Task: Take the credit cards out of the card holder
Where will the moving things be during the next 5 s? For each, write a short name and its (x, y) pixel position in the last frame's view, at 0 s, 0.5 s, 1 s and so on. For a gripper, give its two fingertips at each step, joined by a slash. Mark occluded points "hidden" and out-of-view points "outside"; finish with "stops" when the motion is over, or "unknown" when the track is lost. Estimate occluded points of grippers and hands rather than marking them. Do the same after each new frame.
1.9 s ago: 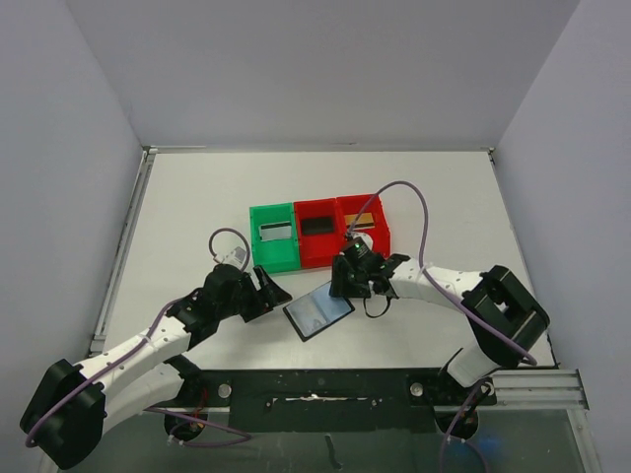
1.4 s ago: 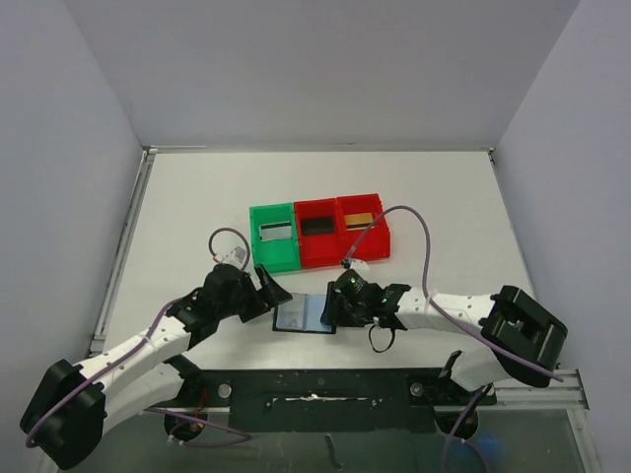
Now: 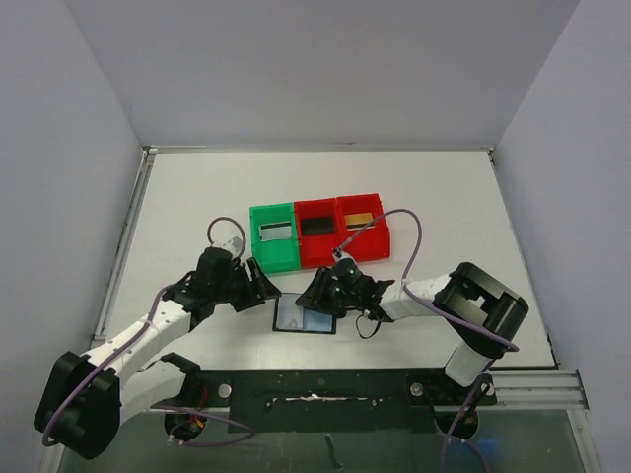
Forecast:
robot's left gripper: (267, 300)/(280, 293) (280, 308)/(289, 306) (284, 313)/(290, 311) stops
robot's right gripper: (297, 303)/(302, 306) (299, 305)/(304, 307) (303, 309)/(307, 311) (306, 310)/(307, 311) (312, 310)/(312, 310) (301, 308)/(305, 309) (302, 309)/(307, 311) (306, 311)/(311, 313) (305, 311)/(305, 311) (310, 311)/(312, 312) (303, 313)/(304, 313)

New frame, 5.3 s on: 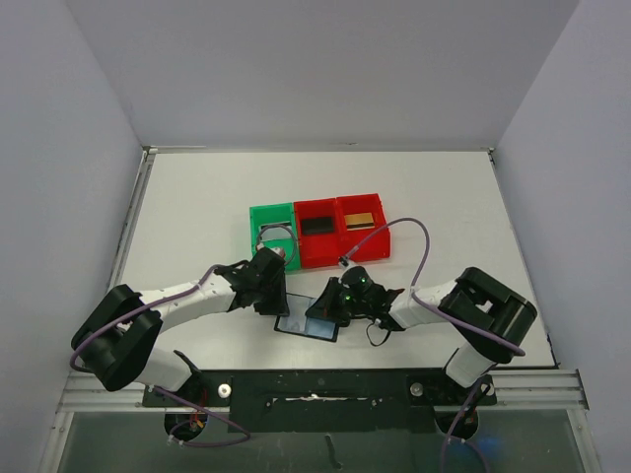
robot's left gripper: (286, 313)/(288, 313) (286, 313)/(289, 313) (286, 314)/(289, 314) (288, 317)/(291, 317) (288, 318)/(290, 318) (292, 316)/(292, 316) (297, 309)/(298, 309) (264, 299)/(270, 296) stops
robot's right gripper: (306, 314)/(306, 314) (308, 312)/(312, 314) (300, 315)/(307, 318) (307, 317)/(307, 317) (312, 311)/(312, 311) (307, 308)/(314, 311) (307, 306)/(324, 309) (295, 302)/(313, 303) (290, 310)/(310, 311) (288, 311)/(310, 311) (297, 310)/(308, 311)

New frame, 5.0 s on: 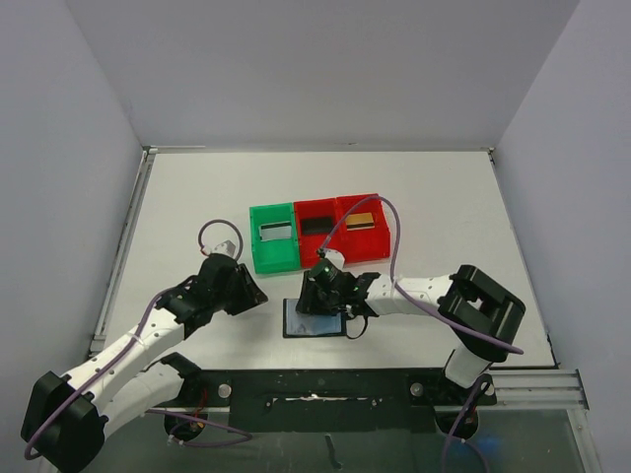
robot's left gripper: (260, 301)/(266, 298) (261, 297)/(268, 294) (251, 291)/(257, 287) (263, 296)/(269, 293) (270, 301)/(275, 298) (270, 299)/(276, 296) (290, 310)/(296, 308) (296, 322)/(301, 321) (301, 321)/(304, 320) (302, 318)/(303, 317) (301, 313)/(304, 311)
robot's right gripper: (298, 310)/(308, 311) (283, 310)/(307, 311) (288, 312)/(306, 311) (291, 309)/(306, 311) (290, 310)/(306, 311) (294, 310)/(309, 312) (296, 309)/(309, 312) (296, 309)/(309, 313) (296, 305)/(313, 310) (306, 301)/(323, 307) (313, 301)/(326, 305)

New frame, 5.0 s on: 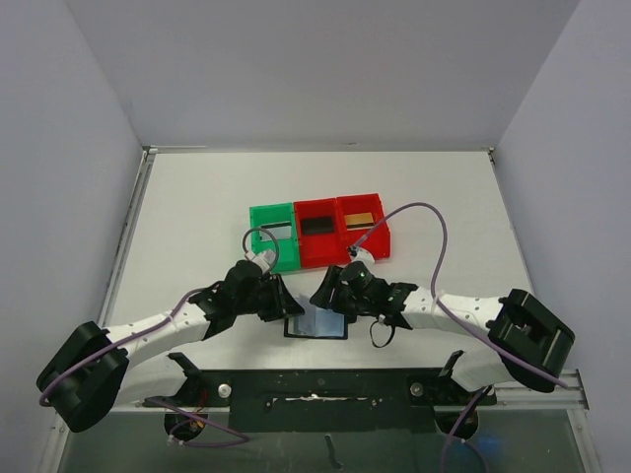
robot's left gripper: (301, 312)/(304, 311) (300, 316)/(303, 314) (299, 315)/(299, 315) (293, 319)/(293, 319) (292, 321)/(292, 321) (287, 323)/(287, 323) (288, 310)/(296, 308) (294, 321)/(296, 321) (296, 323)/(296, 323) (296, 322)/(296, 322) (292, 320)/(292, 320)
robot's right gripper: (312, 300)/(326, 305) (314, 302)/(323, 305) (312, 304)/(321, 307) (312, 311)/(318, 314) (311, 314)/(319, 317) (311, 317)/(314, 318) (313, 316)/(313, 316) (315, 318)/(319, 320) (309, 321)/(314, 324) (315, 322)/(315, 322) (315, 317)/(316, 317)

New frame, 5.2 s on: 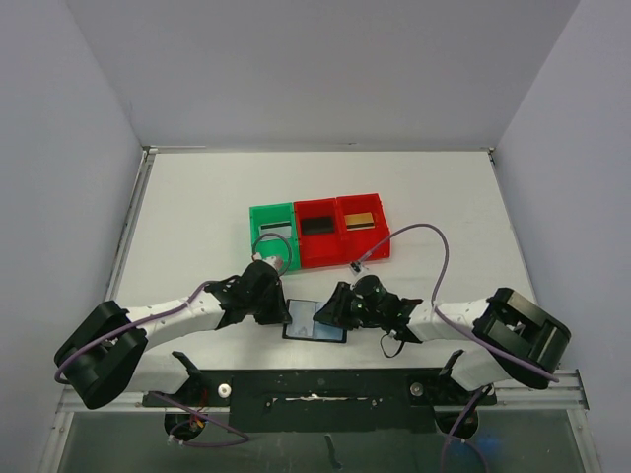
robot's left gripper: (292, 320)/(292, 320) (294, 321)/(294, 321) (293, 322)/(293, 322) (291, 320)/(291, 320) (287, 320)/(287, 320) (291, 312)/(292, 312) (280, 300)/(284, 299) (272, 299)/(275, 298) (266, 298)/(270, 297) (273, 300)/(276, 299) (273, 301)/(276, 300)
robot's right gripper: (314, 319)/(318, 320) (306, 320)/(310, 322) (313, 323)/(313, 323) (316, 320)/(316, 320) (322, 322)/(322, 322) (315, 311)/(322, 314) (306, 310)/(322, 313) (290, 313)/(318, 313) (296, 314)/(318, 315) stops

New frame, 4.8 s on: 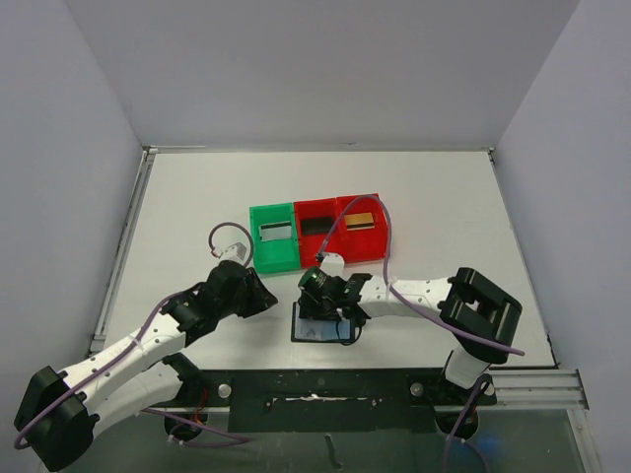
robot's left gripper: (273, 301)/(276, 300) (273, 301)/(276, 300) (273, 301)/(276, 299) (276, 300)/(279, 299) (262, 296)/(266, 294) (259, 296)/(262, 294) (260, 298)/(264, 296) (264, 297)/(267, 296) (277, 302)/(281, 301) (260, 295)/(264, 294) (268, 298)/(272, 296)

